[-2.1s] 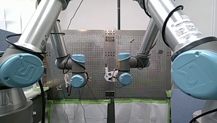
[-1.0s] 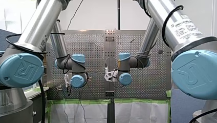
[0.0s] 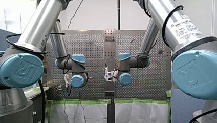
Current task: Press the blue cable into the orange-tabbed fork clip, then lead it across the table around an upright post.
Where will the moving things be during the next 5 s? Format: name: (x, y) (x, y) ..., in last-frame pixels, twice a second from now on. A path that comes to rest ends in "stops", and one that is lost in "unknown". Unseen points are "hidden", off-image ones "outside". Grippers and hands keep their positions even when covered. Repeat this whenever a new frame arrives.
robot's left gripper: (85, 75) (85, 75) (85, 75) (85, 75) (85, 75) (85, 75) (85, 75) (86, 73) (86, 70) (83, 64) (82, 69)
robot's right gripper: (116, 72) (116, 72) (116, 72) (116, 72) (116, 72) (115, 80) (115, 81) (115, 81) (112, 76) (112, 60) (112, 63)

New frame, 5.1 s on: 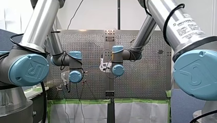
blue cable: (78, 93) (75, 95) (73, 95) stops
robot's left gripper: (80, 71) (77, 73) (75, 76) (77, 81) (78, 81) (77, 86) (78, 86) (77, 84) (76, 86) (76, 84) (74, 84)
robot's right gripper: (112, 65) (112, 72) (114, 73) (115, 78) (115, 81) (116, 85) (117, 85) (118, 85) (119, 88) (119, 88) (120, 84)

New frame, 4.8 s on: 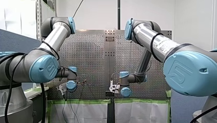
blue cable: (73, 96) (73, 96) (73, 95) (74, 95) (77, 95) (79, 95) stops
robot's left gripper: (75, 84) (75, 84) (75, 83) (75, 85) (76, 91) (76, 89) (77, 86) (79, 84) (80, 84) stops
robot's right gripper: (119, 86) (122, 83) stops

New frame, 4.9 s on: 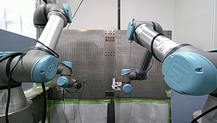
robot's left gripper: (80, 85) (82, 86) (87, 84) (89, 79) (90, 79) (91, 81) (90, 81) (90, 81) (90, 81) (90, 80) (93, 77)
robot's right gripper: (121, 84) (121, 84) (121, 84) (121, 84) (121, 84) (121, 84) (121, 84) (121, 84) (121, 85) (121, 83) (121, 77)

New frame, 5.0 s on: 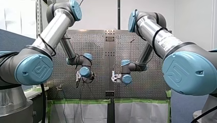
blue cable: (81, 93) (82, 90) (83, 84) (85, 79) (86, 75) (87, 73) (88, 72) (89, 71) (90, 70) (92, 69) (94, 69)
robot's left gripper: (93, 77) (94, 66) (95, 56) (96, 48) (98, 43) (101, 37) (103, 33) (106, 34) (110, 31) (114, 33) (118, 35)
robot's right gripper: (121, 77) (121, 68) (120, 56) (121, 43) (123, 32) (127, 31) (132, 29) (137, 29) (142, 30) (146, 31) (149, 34)

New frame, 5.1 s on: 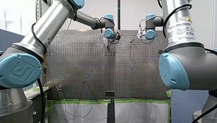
blue cable: (94, 69) (94, 70) (95, 70) (95, 70) (97, 69) (99, 68) (101, 67) (103, 67) (105, 67) (107, 67) (108, 67)
robot's left gripper: (119, 37) (120, 42) (120, 43) (119, 45) (118, 45) (118, 46) (117, 46) (116, 47) stops
robot's right gripper: (150, 35) (150, 43) (148, 53) (148, 56) (148, 59) (149, 66) (149, 71) (151, 77) (154, 84) (158, 89) (161, 90)

